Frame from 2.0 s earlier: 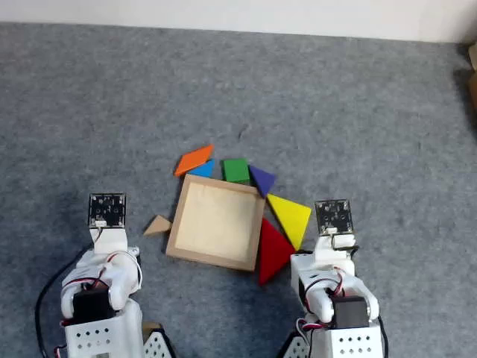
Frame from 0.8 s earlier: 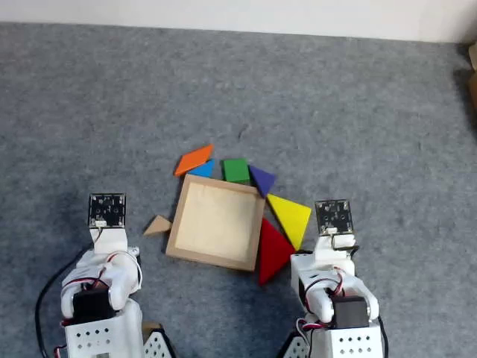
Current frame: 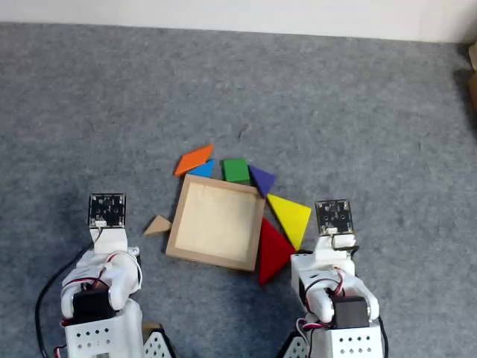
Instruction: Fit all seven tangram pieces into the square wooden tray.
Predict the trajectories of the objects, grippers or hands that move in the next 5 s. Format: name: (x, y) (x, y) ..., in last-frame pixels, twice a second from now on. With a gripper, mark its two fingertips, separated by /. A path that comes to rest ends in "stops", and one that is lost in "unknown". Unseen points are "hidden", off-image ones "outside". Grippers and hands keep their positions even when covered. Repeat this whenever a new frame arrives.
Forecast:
yellow large triangle: (292, 218) (292, 218) (292, 218) (292, 218) (290, 219) (288, 219) (289, 219) (289, 219) (288, 219) (287, 217) (276, 208)
left gripper: (109, 251)/(118, 251) (99, 245)/(108, 245) (98, 249)/(107, 249) stops
right gripper: (322, 256)/(331, 255) (345, 243)/(354, 243) (334, 210)/(344, 207) (295, 218)/(316, 210) (275, 223)/(304, 209) (275, 220)/(305, 208) (280, 217)/(308, 207) (279, 217)/(306, 208) (278, 218)/(305, 210) (276, 217)/(303, 209) (265, 207)/(292, 199)

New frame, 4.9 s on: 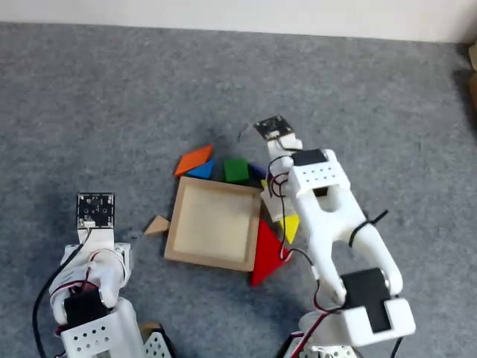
yellow large triangle: (285, 207) (241, 211) (220, 215) (204, 219) stops
red large triangle: (268, 253) (268, 253) (268, 253) (268, 253) (268, 253) (279, 254) (293, 255) (307, 256) (304, 257) (305, 254) (307, 250)
right gripper: (274, 207)/(300, 198) (230, 208)/(257, 201) (206, 211)/(234, 206) (194, 211)/(222, 205) (227, 194)/(253, 185) (252, 206)/(278, 196) (274, 225)/(302, 216) (297, 245)/(326, 236) (292, 251)/(320, 247) (294, 249)/(320, 244) (295, 247)/(320, 241)

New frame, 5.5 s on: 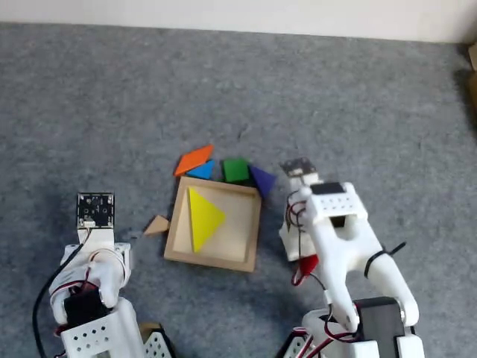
yellow large triangle: (204, 219) (204, 219) (204, 219) (204, 219) (202, 219) (198, 219) (193, 219) stops
red large triangle: (308, 246) (276, 210) (256, 200) (239, 196) (227, 195) (223, 197) (219, 199) stops
right gripper: (297, 245)/(320, 239) (264, 211)/(286, 201) (245, 202)/(266, 191) (229, 200)/(249, 188) (220, 200)/(239, 187) (219, 204)/(239, 189) (218, 207)/(239, 191) (234, 195)/(256, 182) (255, 177)/(280, 168) (256, 178)/(278, 170) (257, 179)/(277, 171)

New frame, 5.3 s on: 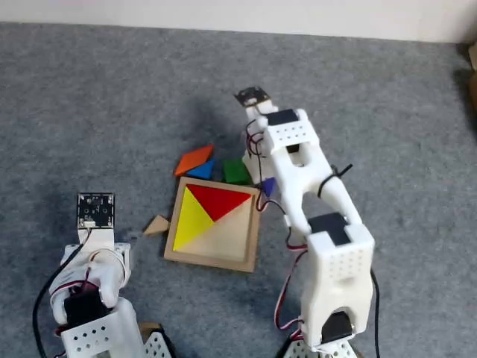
purple medium triangle: (265, 179) (256, 198) hidden hidden (235, 235) (232, 242) (231, 246) (231, 246) (234, 245) (239, 243) (243, 242)
right gripper: (257, 180)/(276, 172) (246, 199)/(262, 187) (231, 226)/(246, 213) (227, 234)/(244, 226) (226, 230)/(245, 231) (224, 233)/(243, 238) (224, 234)/(244, 237) (226, 229)/(248, 230) (228, 225)/(249, 226) (229, 223)/(248, 223) (229, 208)/(248, 207)

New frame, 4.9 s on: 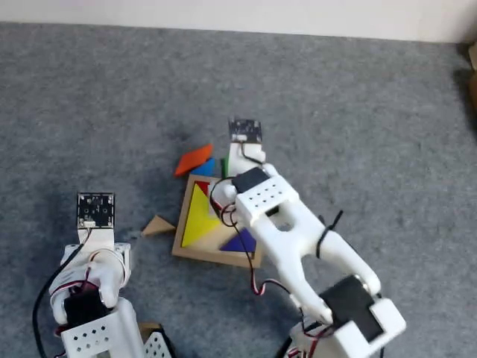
green square: (236, 169) hidden hidden (239, 170) (235, 195) (235, 221) (235, 227) (235, 228) stops
right gripper: (230, 222)/(248, 221) (225, 186)/(249, 183) (221, 171)/(251, 168) (226, 171)/(252, 166) (223, 198)/(247, 188) (223, 225)/(245, 214) (223, 232)/(245, 219) (224, 234)/(246, 221) (225, 236)/(248, 224) (225, 235)/(247, 222) (223, 230)/(246, 217)

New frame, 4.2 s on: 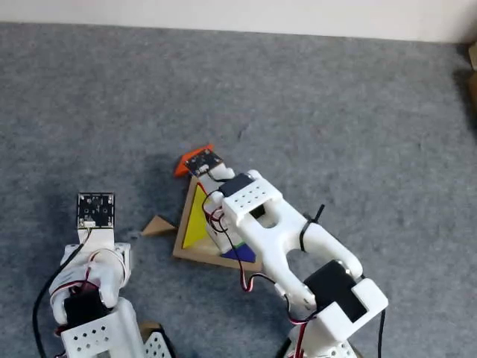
right gripper: (226, 237)/(248, 225) (224, 233)/(247, 220) (222, 228)/(245, 216) (224, 233)/(247, 220) (226, 235)/(248, 222) (232, 231)/(252, 220) (237, 227)/(255, 218) (233, 219)/(251, 210) (210, 185)/(231, 181) (188, 152)/(211, 151) (186, 167)/(211, 166)

